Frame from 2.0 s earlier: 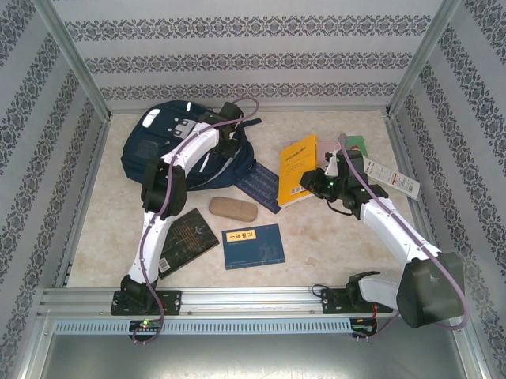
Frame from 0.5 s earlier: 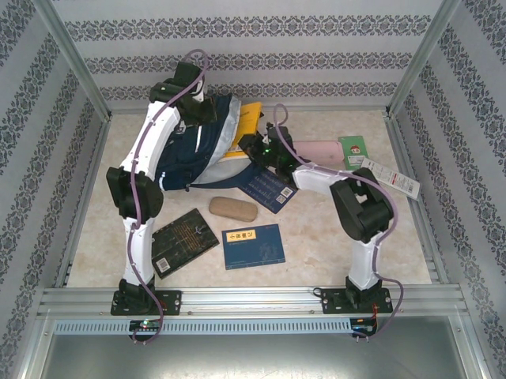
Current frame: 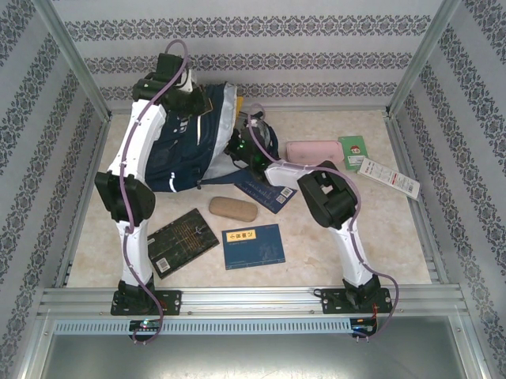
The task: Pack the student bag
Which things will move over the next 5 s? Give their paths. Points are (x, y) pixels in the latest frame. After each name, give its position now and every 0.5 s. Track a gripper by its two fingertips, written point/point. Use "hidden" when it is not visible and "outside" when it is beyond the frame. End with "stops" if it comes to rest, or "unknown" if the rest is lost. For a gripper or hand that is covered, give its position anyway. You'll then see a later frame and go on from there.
navy backpack: (202, 142) (194, 144) (194, 145) (194, 147) (194, 148) (196, 148) (195, 150) (194, 151) (194, 153) (190, 156) (185, 155)
navy book with barcodes: (266, 186) (266, 186) (266, 186) (266, 186) (266, 186) (266, 186) (266, 186) (266, 186) (266, 186) (273, 188) (285, 196)
robot's left gripper: (208, 109)/(208, 109) (199, 106)/(199, 105) (202, 108)/(202, 108) (204, 114)/(205, 114) (206, 115)/(206, 115) (208, 114)/(208, 114) (208, 115)/(208, 115) (203, 123)/(204, 123) (197, 128)/(201, 127) (196, 136)/(203, 133) (237, 152)/(244, 150)
robot's right gripper: (216, 132)/(217, 135) (191, 139)/(193, 142) (197, 146)/(206, 154) (219, 140)/(225, 145) (223, 149)/(224, 150) (207, 144)/(207, 145) (201, 151)/(208, 159) (225, 146)/(236, 154) (257, 171)/(259, 172) (267, 179)/(267, 179) (294, 193)/(296, 194)

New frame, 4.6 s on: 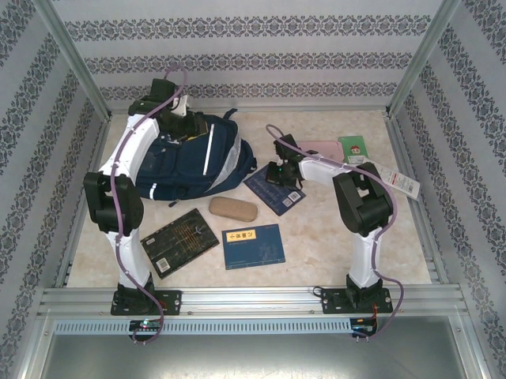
navy book with barcodes: (274, 189) (288, 198) (297, 203) (297, 202) (293, 201) (290, 201) (290, 201) (290, 201) (288, 191) (290, 192) (294, 185)
robot's left gripper: (198, 135)/(205, 132) (247, 160)/(254, 158) (268, 189)/(275, 186) (275, 190)/(282, 187) (276, 182)/(283, 180) (268, 189)/(276, 187) (271, 198)/(276, 197) (272, 198)/(274, 197) (270, 197)/(272, 196) (274, 201)/(276, 200) (273, 192)/(277, 191)
robot's right gripper: (272, 180)/(273, 181) (293, 192)/(298, 195) (308, 194)/(321, 201) (307, 200)/(320, 207) (293, 201)/(310, 209) (294, 196)/(311, 204) (294, 198)/(310, 206) (296, 194)/(308, 204) (297, 178)/(303, 188) (294, 191)/(296, 194) (297, 188)/(298, 190)

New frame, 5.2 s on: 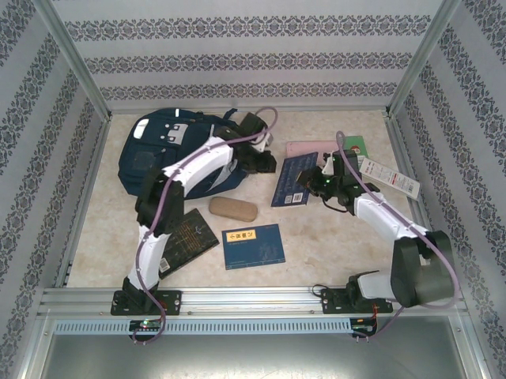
navy backpack: (181, 153) (183, 153) (184, 153) (187, 152) (191, 149) (193, 148) (193, 148) (194, 149) (194, 150) (194, 151) (196, 154)
navy book with barcodes: (295, 180) (285, 175) (274, 170) hidden hidden hidden hidden hidden hidden hidden hidden
robot's left gripper: (267, 172)/(272, 172) (223, 149)/(233, 152) (225, 158)/(225, 158) (216, 127)/(216, 127) (206, 119)/(206, 119) (208, 118)/(208, 118) (207, 118)/(207, 118) (209, 118)/(209, 118) (213, 121)/(213, 121) stops
robot's right gripper: (298, 179)/(300, 181) (297, 172)/(299, 174) (289, 173)/(290, 175) (251, 147)/(252, 149) (211, 139)/(212, 140) (185, 146)/(186, 147) (191, 149)/(198, 155) (194, 150)/(195, 151) (186, 149)/(190, 153) (198, 153)/(205, 159) (213, 147)/(219, 152)

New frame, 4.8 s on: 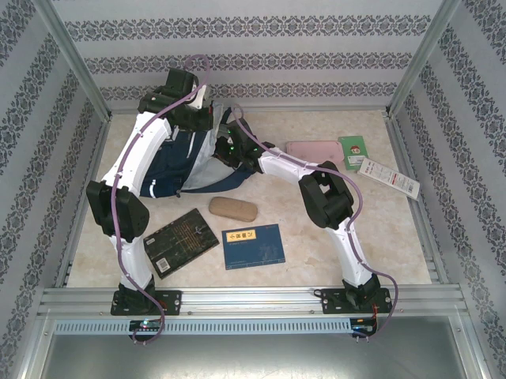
navy backpack: (194, 152) (200, 157) (206, 163) (212, 168) (213, 168) (212, 167) (210, 166) stops
blue book with yellow label: (253, 246) (253, 246) (253, 246) (253, 246) (277, 233) (289, 228) (297, 225) (306, 218) (309, 211) (309, 210) (303, 210)
robot's left gripper: (209, 124)/(210, 124) (210, 128)/(211, 128) (211, 141)/(218, 140) (212, 147)/(221, 146) (220, 160)/(228, 159) (239, 172)/(248, 171) (241, 172)/(250, 172) (243, 177)/(252, 176) (266, 194)/(275, 193) (281, 209)/(290, 207) (282, 210)/(291, 207)
robot's right gripper: (209, 150)/(217, 155) (222, 161)/(230, 166) (252, 188)/(259, 189) (256, 232)/(263, 232) (274, 224)/(280, 225) (302, 219)/(310, 222) (276, 219)/(280, 219) (298, 195)/(303, 197) (310, 189)/(320, 193) (321, 207)/(332, 213) (311, 212)/(321, 217)

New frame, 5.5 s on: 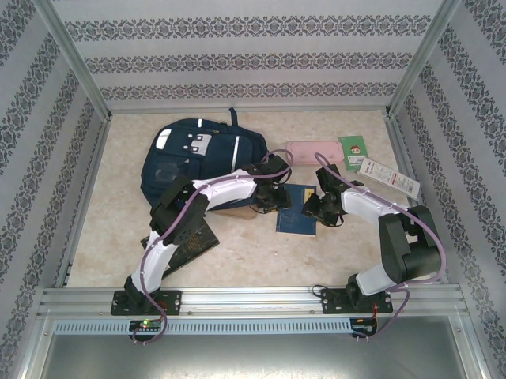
blue book with yellow label: (296, 209) (300, 208) (311, 203) (308, 206) (305, 209) (305, 208) (305, 207) (303, 201) (299, 179) (300, 158) (302, 163)
robot's left gripper: (276, 210)/(286, 207) (282, 208)/(290, 205) (301, 192)/(306, 188) (293, 199)/(301, 198) (285, 206)/(293, 207) (284, 206)/(293, 207) (290, 203)/(296, 201) (298, 207)/(300, 207) (294, 185)/(295, 184) (295, 163)/(296, 162) (276, 157)/(283, 153)
robot's right gripper: (306, 214)/(316, 220) (306, 214)/(316, 219) (310, 213)/(319, 219) (311, 213)/(321, 219) (313, 214)/(322, 220) (315, 216)/(322, 219) (315, 216)/(323, 220) (309, 213)/(318, 217) (311, 179)/(322, 189) (308, 151)/(310, 161) (311, 158)/(311, 159)

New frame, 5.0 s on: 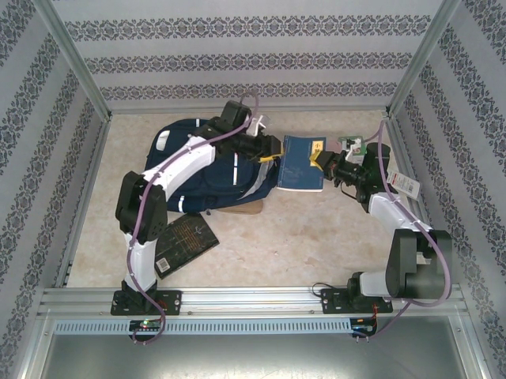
blue book with yellow label: (302, 163) (304, 170) (302, 175) (295, 176) (287, 177) (262, 163) hidden hidden hidden hidden hidden
robot's left gripper: (275, 156)/(282, 153) (240, 158)/(252, 160) (236, 160)/(253, 166) (244, 165)/(256, 169) (246, 157)/(247, 157) (225, 132)/(225, 132) (222, 127)/(222, 127) (226, 127)/(226, 126) stops
robot's right gripper: (311, 158)/(311, 160) (313, 166)/(314, 168) (314, 172)/(315, 173) (315, 173)/(315, 174) (300, 176)/(301, 178) (275, 156)/(276, 157) (229, 146)/(230, 148) (211, 146)/(216, 152) (223, 149)/(232, 156) (231, 160)/(239, 168) (211, 153)/(218, 160)

